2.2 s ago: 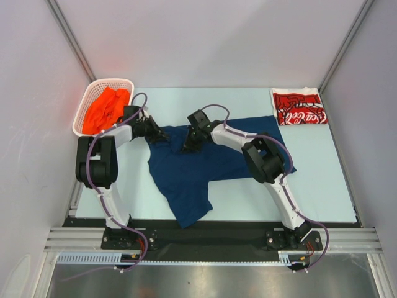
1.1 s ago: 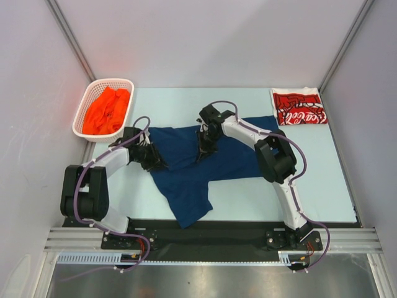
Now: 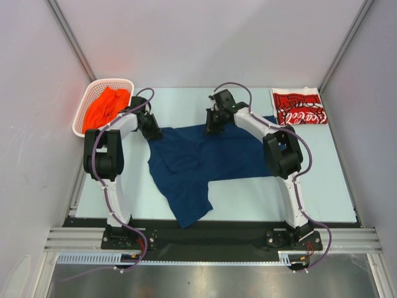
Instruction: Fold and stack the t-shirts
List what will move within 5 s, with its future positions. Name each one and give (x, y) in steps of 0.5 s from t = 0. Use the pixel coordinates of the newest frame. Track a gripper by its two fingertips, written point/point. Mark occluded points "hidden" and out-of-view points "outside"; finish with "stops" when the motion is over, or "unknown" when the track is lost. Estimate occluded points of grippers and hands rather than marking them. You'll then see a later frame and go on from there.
robot's left gripper: (160, 139)/(163, 137) (154, 137)/(157, 135) (147, 136)/(157, 131) (165, 166)/(173, 162) (166, 166)/(173, 162) (170, 168)/(175, 166) (174, 167)/(174, 167) (164, 173)/(171, 169) (157, 140)/(162, 138) (160, 138)/(162, 137) (149, 133)/(154, 130)
robot's right gripper: (204, 135)/(204, 135) (200, 140)/(200, 140) (203, 142)/(209, 142) (199, 159)/(205, 161) (198, 155)/(203, 157) (198, 159)/(202, 161) (199, 158)/(199, 158) (199, 162)/(204, 163) (235, 135)/(243, 138) (272, 130)/(280, 134) (284, 153)/(292, 158)

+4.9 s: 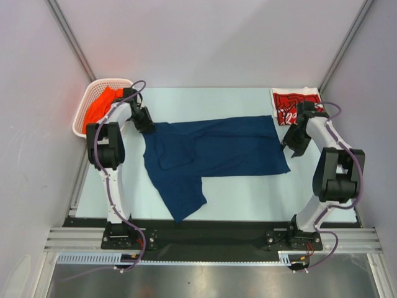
robot's left gripper: (151, 133)/(156, 131) (154, 133)/(162, 130) (158, 170)/(165, 169) (153, 180)/(161, 179) (158, 183)/(166, 182) (159, 183)/(167, 182) (159, 182)/(167, 181) (159, 182)/(167, 181) (159, 182)/(167, 181) (159, 185)/(167, 184) (160, 198)/(169, 197)
robot's right gripper: (283, 151)/(292, 156) (282, 171)/(288, 176) (278, 166)/(281, 168) (265, 145)/(270, 149) (288, 166)/(289, 167) (284, 170)/(285, 170) (281, 166)/(283, 168) (279, 164)/(282, 167) (279, 163)/(282, 166) stops

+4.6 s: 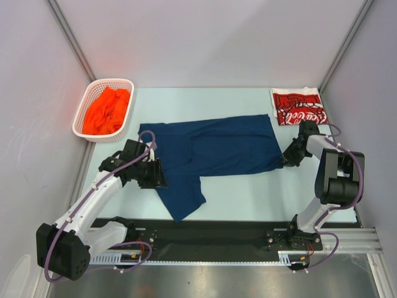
navy blue t-shirt: (205, 155) (205, 155) (205, 155) (205, 155) (205, 155) (205, 155) (204, 155) (206, 152) (209, 146) (209, 141) (207, 138)
robot's left gripper: (159, 187)/(167, 186) (161, 206)/(171, 204) (170, 217)/(178, 217) (173, 214)/(181, 214) (173, 217)/(180, 217) (171, 214)/(171, 214) (170, 207)/(170, 207) (164, 177)/(164, 177) (165, 137)/(165, 137) (171, 117)/(171, 117) (165, 110)/(165, 110)
robot's right gripper: (281, 163)/(282, 164) (280, 163)/(280, 163) (281, 164)/(281, 164) (281, 163)/(281, 163) (281, 164)/(281, 164) (281, 165)/(281, 165) (284, 170)/(284, 170) (283, 166)/(283, 166) (281, 153)/(281, 153) (280, 146)/(280, 146) (278, 140)/(278, 140)

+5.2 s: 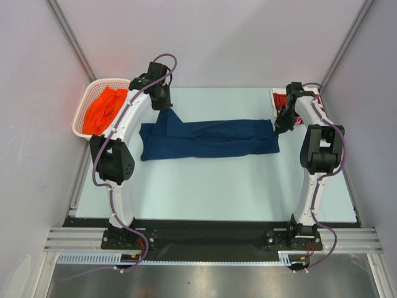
robot's left gripper: (166, 109)/(166, 109) (165, 107)/(165, 107) (167, 107)/(167, 107) (165, 104)/(165, 104) (154, 105)/(169, 102) (142, 144)/(156, 139) (139, 158)/(151, 149) (140, 159)/(151, 150) (141, 161)/(150, 153) (143, 157)/(146, 155) (141, 156)/(141, 155)
robot's right gripper: (277, 134)/(277, 134) (276, 134)/(276, 134) (276, 134)/(276, 134) (275, 132)/(275, 132) (273, 126)/(285, 132) (275, 143)/(288, 152) (269, 148)/(281, 158) (269, 149)/(280, 159) (268, 148)/(278, 156) (270, 147)/(277, 154) (274, 152)/(274, 152)

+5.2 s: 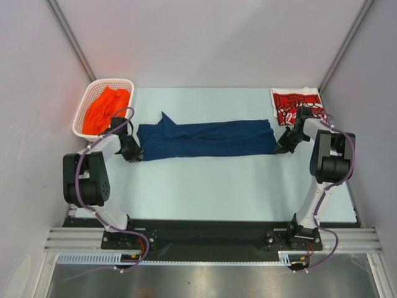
robot's left gripper: (139, 160)/(142, 158) (130, 136)/(141, 130) (144, 136)/(151, 134) (146, 141)/(152, 139) (146, 148)/(151, 147) (143, 151)/(151, 148) (145, 153)/(145, 153) (143, 150)/(143, 150) (142, 165)/(142, 165) (137, 163)/(137, 163) (138, 171)/(138, 171)
robot's right gripper: (274, 153)/(274, 153) (273, 153)/(273, 153) (273, 153)/(273, 153) (273, 153)/(273, 153) (273, 153)/(273, 153) (273, 153)/(273, 153) (273, 153)/(273, 153) (273, 153)/(273, 153) (274, 153)/(274, 153) (276, 155)/(276, 155) (278, 160)/(278, 160)

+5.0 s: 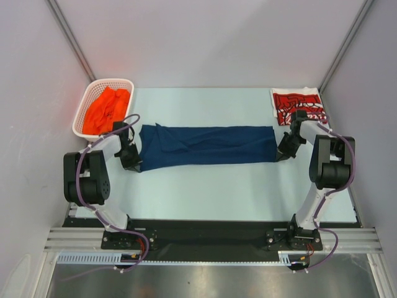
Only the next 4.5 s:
navy blue t-shirt: (207, 146) (208, 152) (209, 155) stops
robot's left gripper: (138, 171)/(138, 171) (132, 169)/(134, 168) (134, 157)/(145, 154) (155, 150)/(163, 147) (164, 152)/(173, 148) (166, 152)/(171, 149) (184, 134)/(184, 134) (181, 131)/(195, 129) (167, 156)/(181, 153) (166, 149)/(179, 146)
robot's right gripper: (278, 161)/(278, 161) (277, 178)/(277, 178) (276, 162)/(282, 166) (277, 174)/(277, 174) (277, 177)/(277, 177) (277, 177)/(277, 177) (277, 177)/(277, 177) (278, 177)/(279, 177) (260, 149)/(270, 151) (259, 149)/(269, 150)

